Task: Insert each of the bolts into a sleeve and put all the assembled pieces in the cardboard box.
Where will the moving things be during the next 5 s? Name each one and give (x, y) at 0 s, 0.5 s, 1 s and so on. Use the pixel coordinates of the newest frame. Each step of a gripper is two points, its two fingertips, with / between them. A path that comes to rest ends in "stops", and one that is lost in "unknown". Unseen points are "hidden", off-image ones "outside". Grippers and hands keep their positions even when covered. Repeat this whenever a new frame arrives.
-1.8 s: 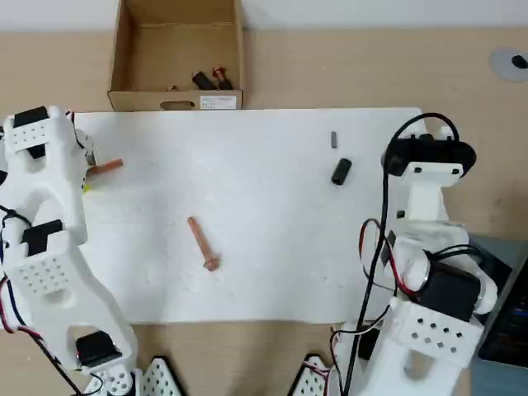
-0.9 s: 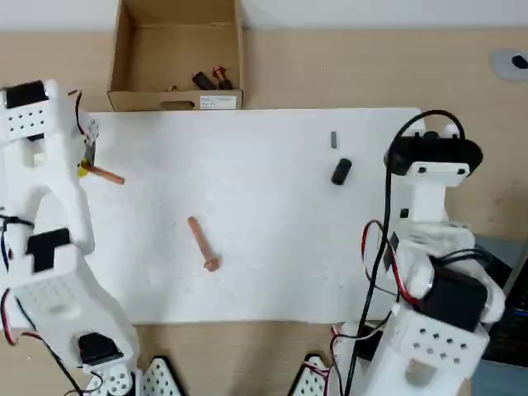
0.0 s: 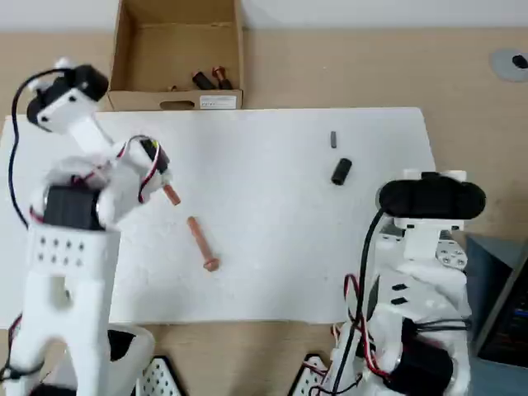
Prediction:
copper bolt: (161, 182) (189, 186) (215, 194) (226, 213) (231, 212) (236, 227) (243, 241) (251, 247) (272, 231) hidden hidden
left gripper: (160, 169)/(154, 167) (191, 171)/(179, 171) (218, 177)/(201, 180) (229, 195)/(213, 199) (233, 191)/(216, 194) (241, 211)/(223, 213) (244, 225)/(225, 225) (232, 218)/(206, 213) (151, 195)/(147, 193) (128, 211)/(122, 210) (125, 219)/(119, 219)
right gripper: (410, 213)/(427, 213) (341, 222)/(355, 217) (279, 234)/(291, 223) (250, 250)/(263, 239) (244, 252)/(257, 242) (245, 252)/(257, 242) (245, 252)/(257, 242) (245, 252)/(257, 242) (266, 238)/(280, 228) (291, 196)/(305, 188) (298, 149)/(313, 144)

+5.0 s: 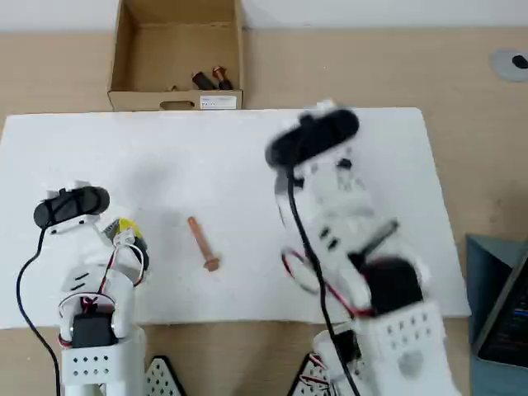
copper bolt: hidden (256, 79) hidden hidden (209, 78) stops
black sleeve: hidden (257, 82) hidden hidden (210, 79) stops
right gripper: (298, 149)/(313, 144) (253, 86)/(267, 80) (224, 63)/(238, 57) (210, 76)/(223, 70) (206, 83)/(220, 75) (210, 82)/(231, 71) (222, 81)/(243, 71) (255, 102)/(277, 95) (309, 138)/(334, 138) (317, 156)/(348, 160) (318, 164)/(353, 170)

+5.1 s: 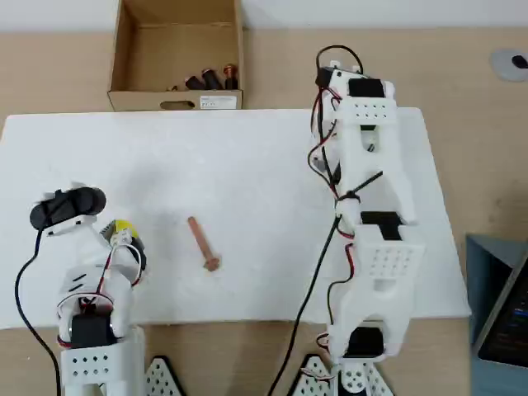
black sleeve: (342, 172) (340, 169) (338, 166) (338, 156) (343, 154) (350, 180) (352, 203) (353, 218) (350, 221) stops
left gripper: (120, 221)/(115, 220) (120, 221)/(115, 220) (120, 221)/(115, 220) (120, 221)/(115, 220) (120, 221)/(115, 220) (116, 218)/(110, 217) (104, 211)/(97, 210) (99, 209)/(92, 208) (118, 216)/(113, 213) (152, 228)/(149, 220) (170, 239)/(169, 228)
right gripper: (318, 165)/(354, 172) (323, 164)/(351, 169) (327, 162)/(348, 167) (330, 152)/(347, 156) (337, 149)/(353, 152) (345, 176)/(361, 178) (347, 198)/(362, 200) (346, 213)/(362, 214) (343, 216)/(359, 217) stops

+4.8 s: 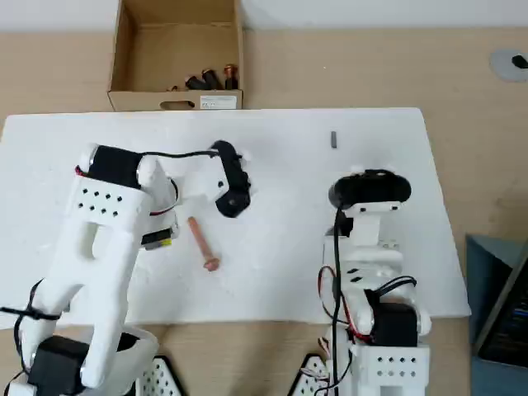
copper bolt: (204, 245) (204, 245) (204, 245) (204, 245) (204, 245) (204, 245) (203, 242) (206, 241) (214, 242) (214, 195) (196, 153)
left gripper: (165, 239)/(164, 229) (177, 240)/(177, 226) (189, 240)/(189, 223) (184, 248)/(190, 224) (199, 250)/(201, 230) (196, 257)/(200, 233) (202, 250)/(207, 237) (207, 248)/(210, 237) (214, 248)/(216, 237) (217, 203)/(218, 191) (204, 160)/(196, 150)

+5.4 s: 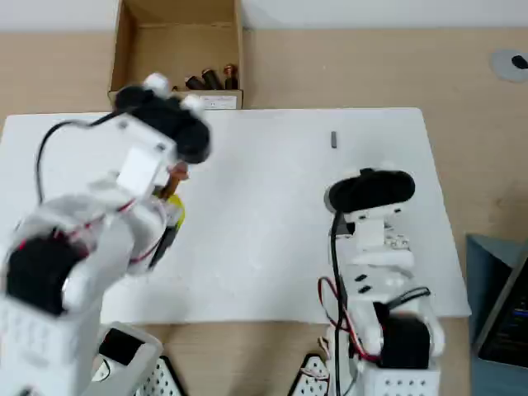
copper bolt: (168, 190) (139, 186) (167, 185) (189, 195) (205, 206) (210, 211) (220, 223) (231, 236) (240, 245) (254, 247) (293, 225)
black sleeve: (350, 223) hidden (255, 227) (240, 240) (232, 246) (234, 242) (238, 239) hidden hidden hidden hidden
left gripper: (176, 196)/(163, 189) (148, 181)/(134, 181) (172, 179)/(158, 181) (195, 188)/(181, 190) (211, 198)/(196, 200) (215, 202)/(200, 204) (224, 212)/(210, 214) (230, 225)/(211, 225) (230, 236)/(203, 233) (179, 225)/(164, 223) (128, 235)/(122, 234)
right gripper: (342, 215)/(357, 215) (314, 224)/(329, 218) (252, 236)/(265, 226) (237, 249)/(249, 238) (230, 255)/(242, 244) (231, 251)/(243, 241) (234, 248)/(246, 238) (236, 249)/(248, 238) (236, 250)/(249, 240) (247, 250)/(259, 239) (285, 230)/(299, 221)

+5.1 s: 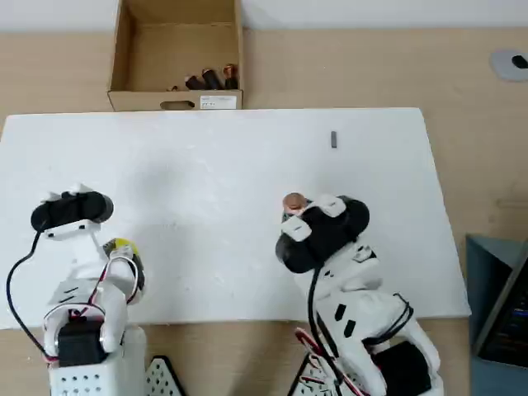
copper bolt: (301, 219) hidden hidden hidden hidden hidden (198, 75) stops
left gripper: (122, 240)/(116, 239) (128, 254)/(121, 253) stops
right gripper: (294, 225)/(308, 216) (291, 175)/(306, 167) (257, 119)/(271, 112) (222, 63)/(236, 56) (203, 52)/(217, 44) (197, 67)/(210, 59) (196, 78)/(218, 60) (209, 72)/(233, 52) (256, 68)/(278, 53) (310, 58)/(334, 46) (361, 43)/(385, 35)

